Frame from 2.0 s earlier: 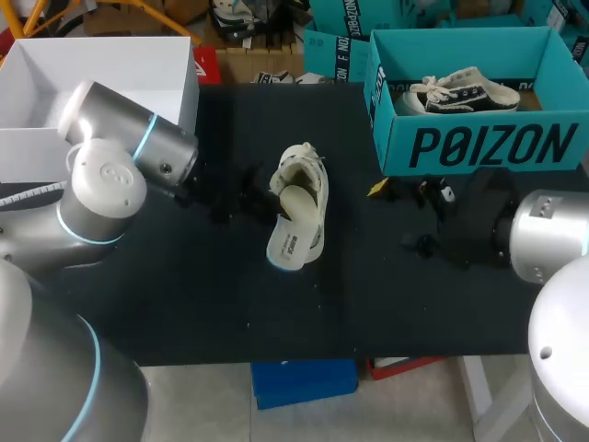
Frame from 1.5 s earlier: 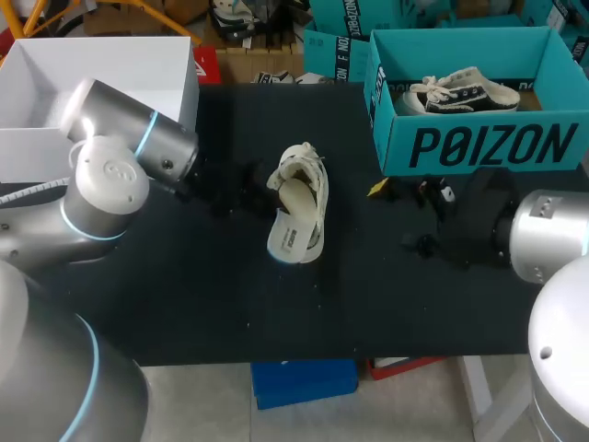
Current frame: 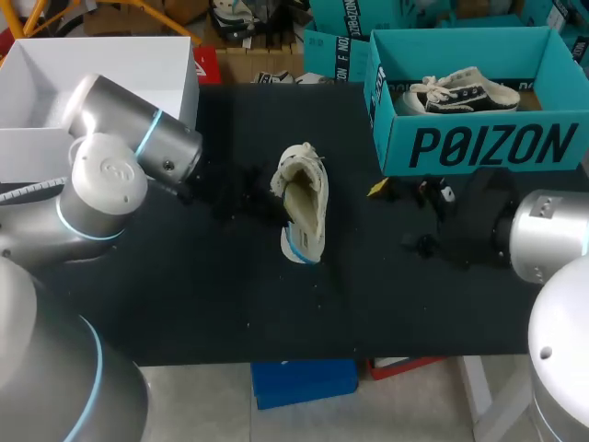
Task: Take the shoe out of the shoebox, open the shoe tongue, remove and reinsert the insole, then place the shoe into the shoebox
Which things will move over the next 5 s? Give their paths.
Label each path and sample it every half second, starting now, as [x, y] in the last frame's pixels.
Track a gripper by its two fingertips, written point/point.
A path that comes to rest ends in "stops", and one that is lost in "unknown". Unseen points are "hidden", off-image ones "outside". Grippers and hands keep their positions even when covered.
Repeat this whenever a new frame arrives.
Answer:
white insole with blue edge: [301, 219] [301, 218] [300, 215] [298, 212] [298, 215] [300, 213] [302, 208] stops
robot's left gripper: [297, 216]/[296, 217] [297, 214]/[296, 215] [294, 211]/[293, 212] [291, 206]/[291, 207] [301, 198]/[289, 215] [298, 211]/[291, 221] [296, 221]/[295, 222] [296, 217]/[295, 218] [293, 212]/[292, 213] [294, 208]/[291, 211] [306, 197]/[287, 226]

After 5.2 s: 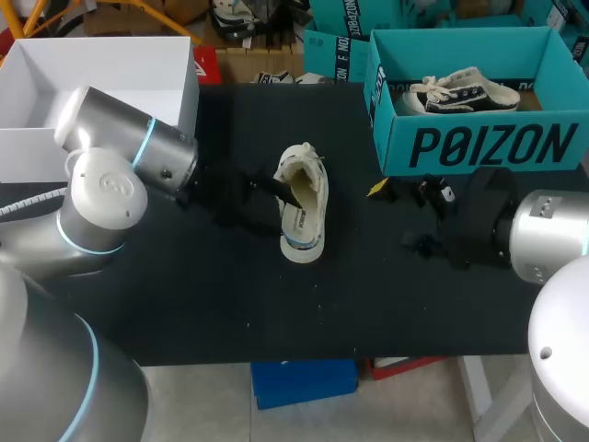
robot's left gripper: [305, 201]/[288, 226] [297, 218]/[297, 219] [297, 215]/[297, 215] [295, 212]/[295, 213] [297, 213]/[296, 214] [300, 218]/[295, 222] [300, 201]/[297, 204] [296, 210]/[296, 210] [300, 218]/[300, 218] [303, 225]/[303, 225] [311, 225]/[311, 225]

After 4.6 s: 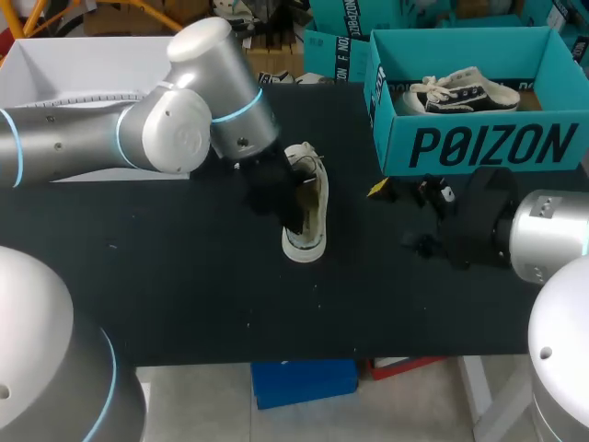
robot's left gripper: [305, 226]/[305, 226] [313, 221]/[313, 221] [305, 202]/[294, 205] [295, 190]/[278, 196] [278, 170]/[278, 171] [285, 148]/[285, 148] [304, 142]/[304, 142] [302, 161]/[302, 161] [291, 176]/[291, 176] [291, 155]/[291, 155] [298, 157]/[298, 157]

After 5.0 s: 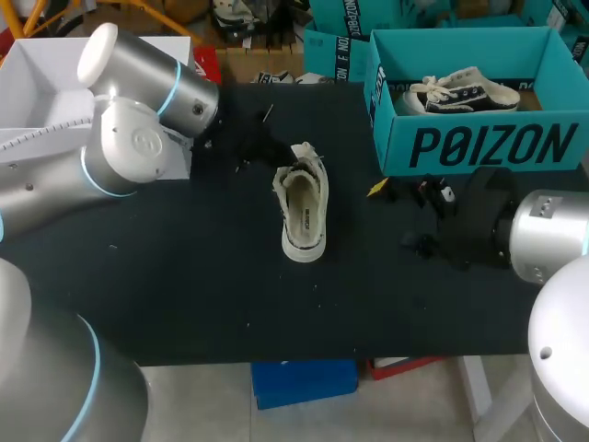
robot's left gripper: [298, 157]/[298, 157] [304, 163]/[304, 163] [309, 172]/[309, 172] [313, 177]/[313, 177] [305, 160]/[305, 160] [279, 158]/[269, 167] [269, 165]/[255, 172] [271, 161]/[259, 169] [277, 172]/[263, 178] [284, 177]/[270, 180] [288, 188]/[275, 191]

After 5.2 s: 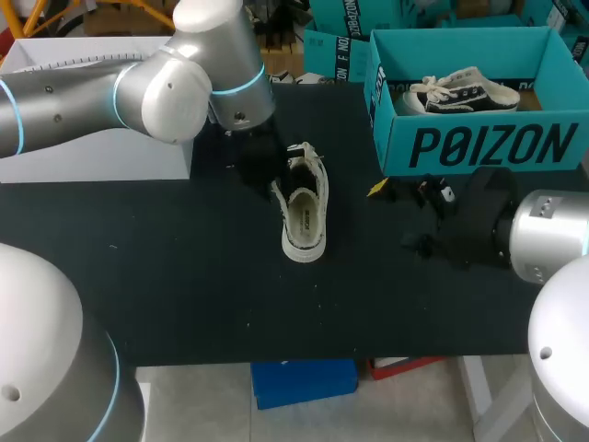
black and white canvas shoe: [303, 202] [303, 202] [303, 199] [305, 186] [306, 149] [288, 122] [265, 99] [219, 83] [137, 78] [112, 78] [87, 77]
white insole with blue edge: [303, 206] [303, 206] [303, 204] [305, 192] [306, 157] [291, 130] [271, 106] [259, 92] hidden hidden hidden
robot's left gripper: [291, 192]/[277, 195] [293, 197]/[280, 198] [289, 197]/[288, 197] [293, 180]/[291, 180] [291, 142]/[289, 143] [285, 106]/[284, 106] [266, 90]/[265, 91] [213, 77]/[212, 78] [138, 82]/[138, 84] [96, 83]/[95, 85] [90, 85]/[90, 86]

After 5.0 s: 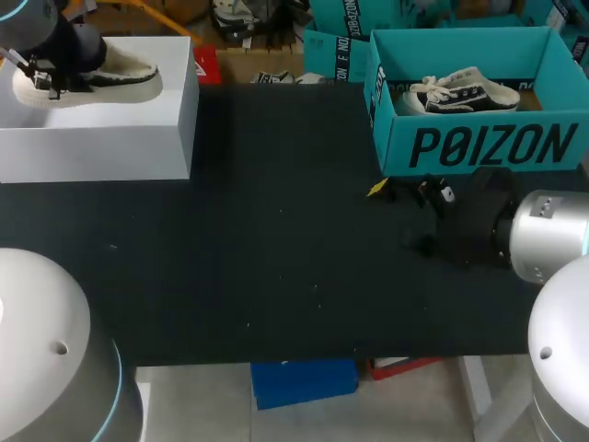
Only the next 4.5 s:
black and white canvas shoe: [87, 77] [89, 93] [90, 108] [91, 114] [91, 117] [92, 121] [92, 128] [91, 134] stops
robot's left gripper: [90, 85]/[90, 86] [93, 102]/[93, 103] [94, 120]/[94, 122] [94, 130]/[94, 131] [97, 131]/[97, 133] [98, 131]/[98, 132] [99, 115]/[94, 141] [99, 99]/[94, 127] [100, 89]/[97, 106] [109, 72]/[105, 89]

